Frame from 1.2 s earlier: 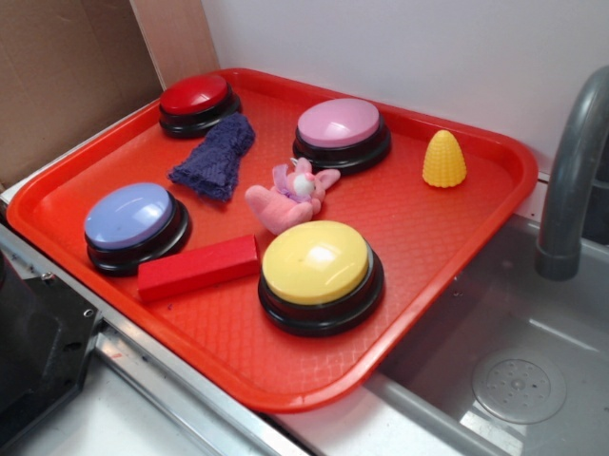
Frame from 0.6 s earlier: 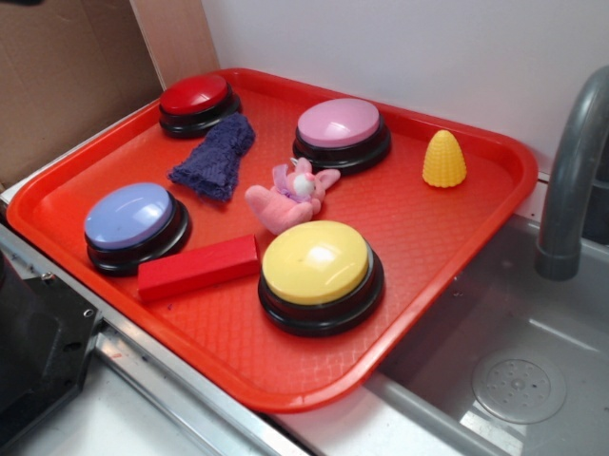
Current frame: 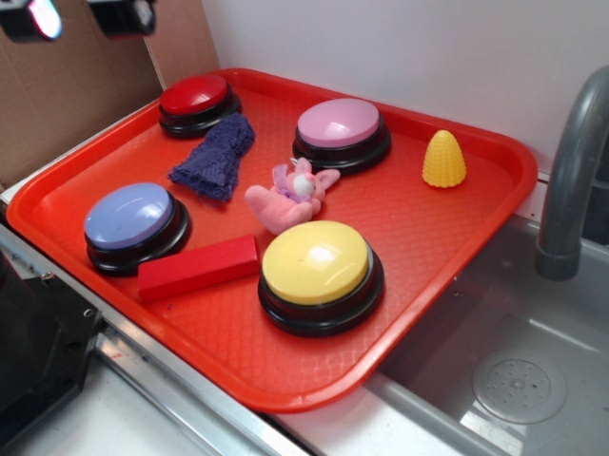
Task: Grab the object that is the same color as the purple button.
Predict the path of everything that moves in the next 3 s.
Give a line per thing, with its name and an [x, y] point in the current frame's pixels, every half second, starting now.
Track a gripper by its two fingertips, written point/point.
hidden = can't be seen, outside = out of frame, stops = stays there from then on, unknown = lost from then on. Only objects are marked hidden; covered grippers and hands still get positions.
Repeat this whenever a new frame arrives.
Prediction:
dark purple knitted cloth: [214, 160] [214, 160] [214, 160] [214, 160] [196, 143] [173, 122] [160, 109]
robot's right gripper: [60, 50]/[136, 46] [125, 112]/[193, 115] [164, 143]/[221, 155] [186, 161]/[236, 168] [187, 169]/[224, 171] [176, 159]/[206, 167] [132, 76]/[161, 88]

